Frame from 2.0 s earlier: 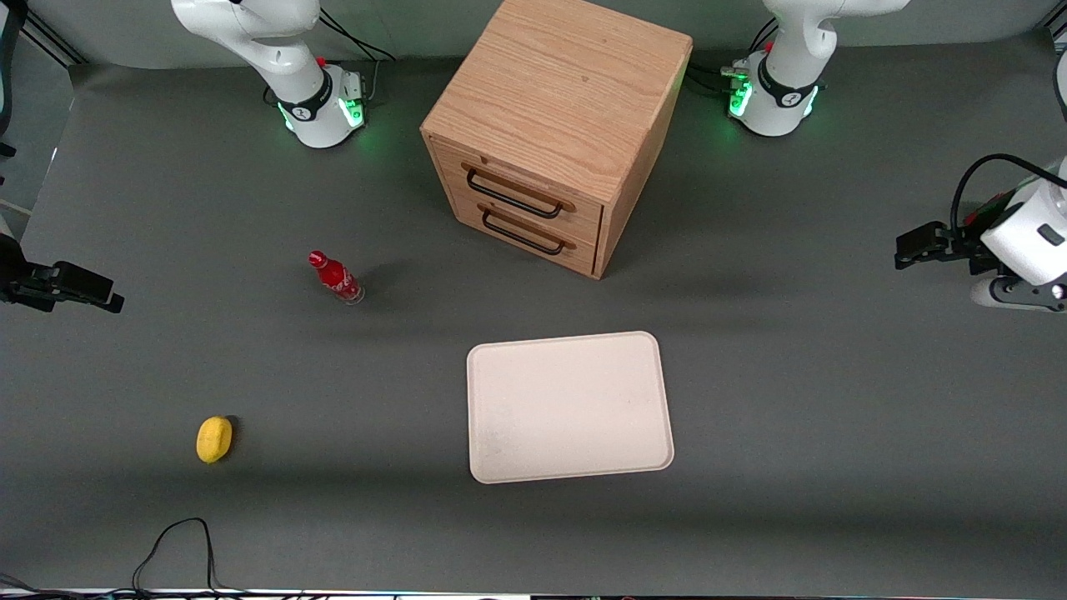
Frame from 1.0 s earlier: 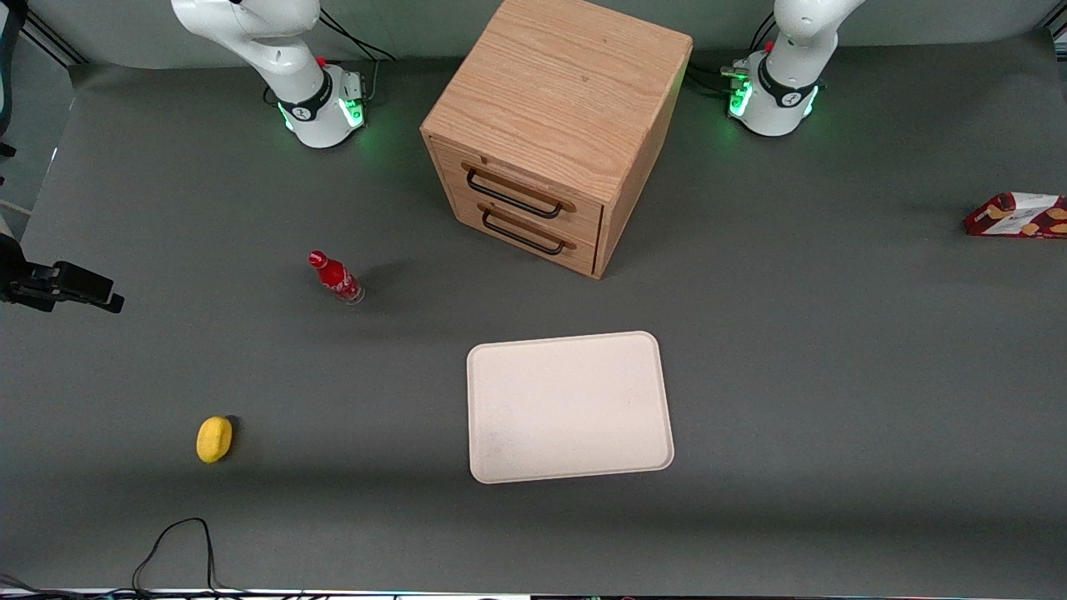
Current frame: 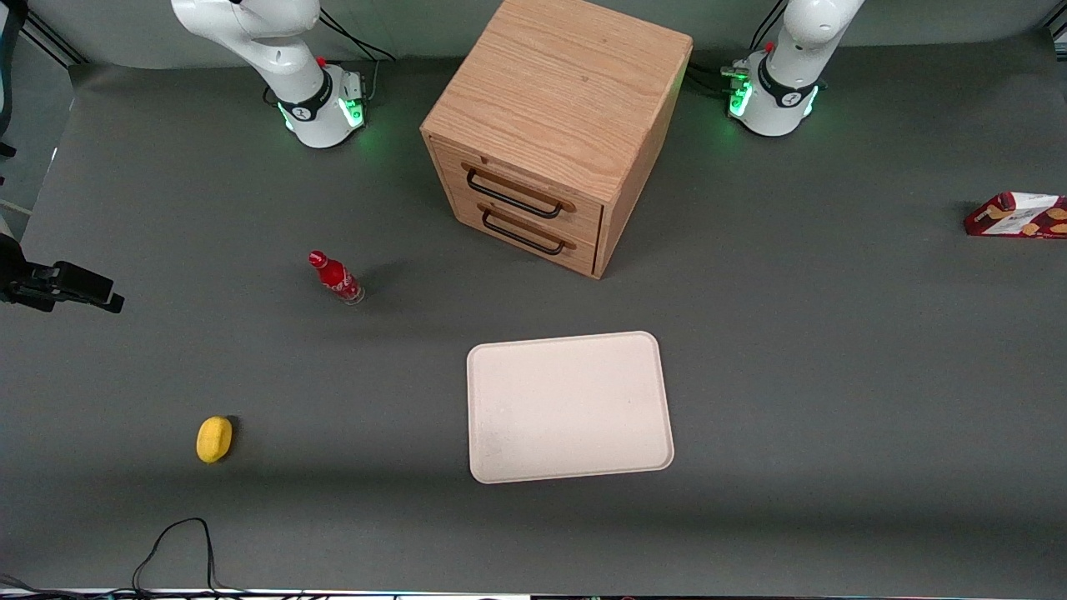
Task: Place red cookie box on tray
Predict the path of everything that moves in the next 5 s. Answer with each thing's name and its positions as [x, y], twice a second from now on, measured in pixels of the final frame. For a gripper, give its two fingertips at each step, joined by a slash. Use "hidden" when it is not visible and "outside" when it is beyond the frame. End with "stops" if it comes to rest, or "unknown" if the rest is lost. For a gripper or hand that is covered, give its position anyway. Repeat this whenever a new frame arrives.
red cookie box: [1025, 215] [1025, 215] [1025, 215] [1025, 215] [1025, 215] [1025, 215] [1025, 215] [1027, 218] [1056, 207] [1065, 225] [1065, 258]
gripper: outside outside outside outside outside/[1063, 194] outside [1054, 224]/[1049, 198] [1049, 214]/[1049, 213] outside outside outside

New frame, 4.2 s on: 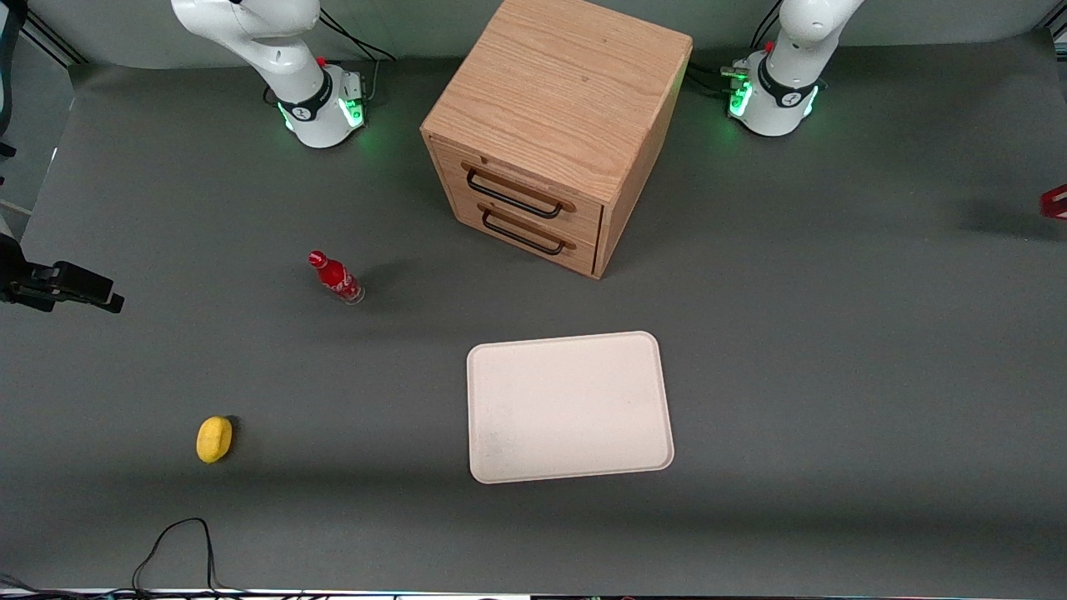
red cookie box: [1065, 203] [1065, 237] [1065, 270] [991, 333] [830, 351] [714, 339] [680, 360] [656, 393] [649, 397] stops
gripper: outside outside outside [1031, 342]/[1033, 341] [810, 350]/[812, 349] [700, 315]/[702, 315] [678, 358]/[679, 358] [658, 390]/[660, 390] [648, 394]/[649, 394] [638, 397]/[660, 397] [651, 372]/[706, 371]

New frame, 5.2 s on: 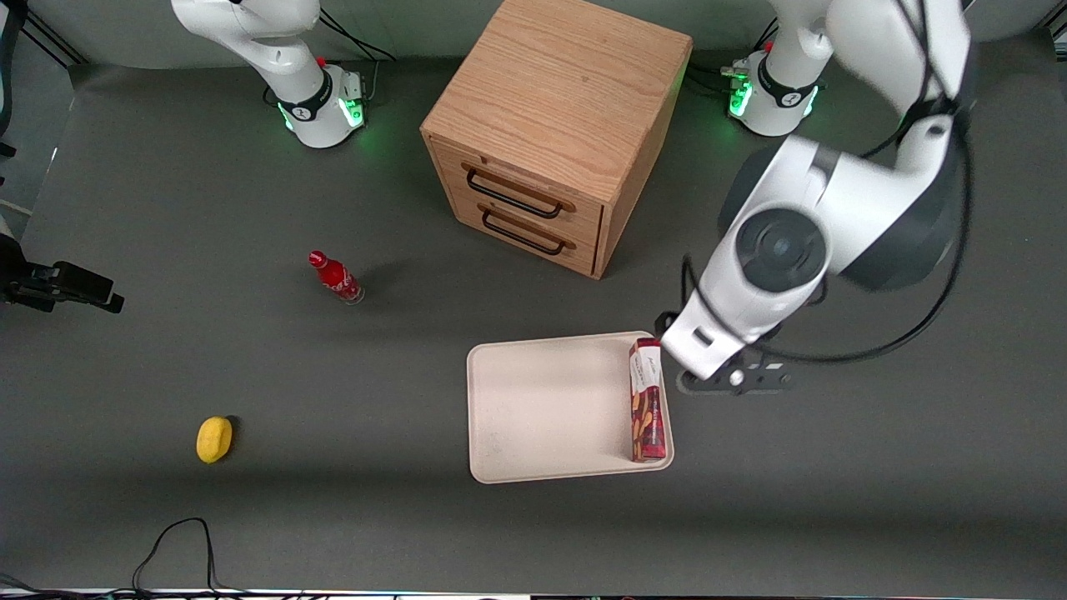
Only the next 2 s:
gripper: [679, 338]/[741, 335] [793, 289]/[866, 280] [874, 285]/[946, 280] [882, 283]/[951, 280] [905, 285]/[975, 282]

